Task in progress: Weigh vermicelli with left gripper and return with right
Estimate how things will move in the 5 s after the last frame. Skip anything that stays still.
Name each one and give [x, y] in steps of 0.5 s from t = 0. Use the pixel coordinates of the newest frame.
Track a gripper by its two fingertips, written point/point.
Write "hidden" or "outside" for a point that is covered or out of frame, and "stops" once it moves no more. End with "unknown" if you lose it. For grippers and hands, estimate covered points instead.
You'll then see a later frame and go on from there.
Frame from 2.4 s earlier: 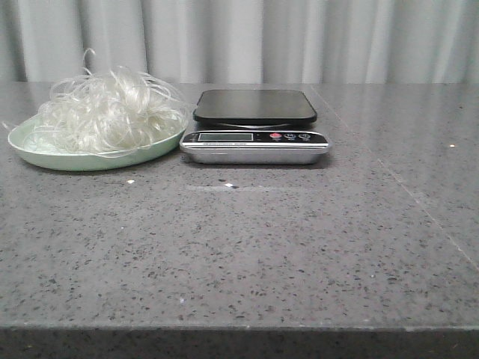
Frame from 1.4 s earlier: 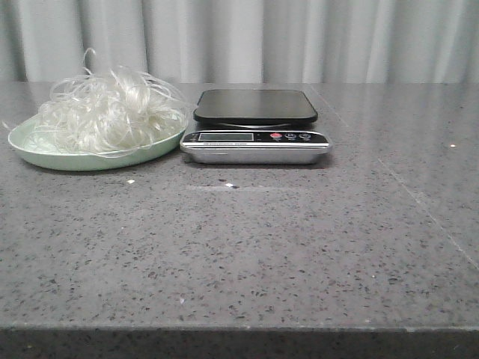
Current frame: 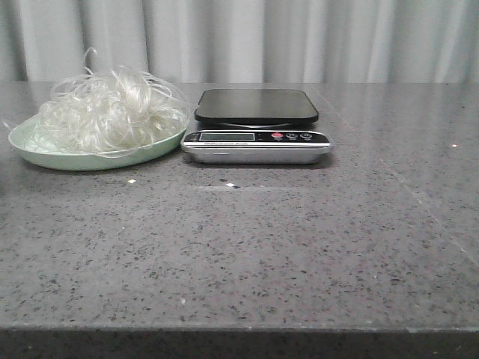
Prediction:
white vermicelli bundle: [111, 114] [111, 114] [111, 120] [129, 84] [167, 77] [210, 78] [245, 79] stops
left gripper: outside [61, 55]/[130, 41] [88, 102]/[156, 105] [109, 56]/[149, 58] outside outside outside outside outside outside outside

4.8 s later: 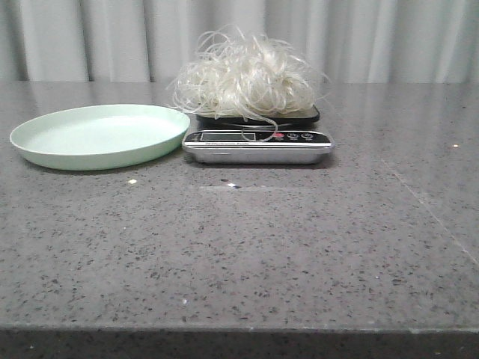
white vermicelli bundle: [245, 79] [245, 79] [245, 79] [245, 79] [245, 81] [245, 81] [94, 68] [94, 113] stops
right gripper: outside outside outside outside [226, 71]/[288, 68] [237, 78]/[283, 70] [91, 31]/[133, 23] [108, 45]/[167, 52] outside outside outside

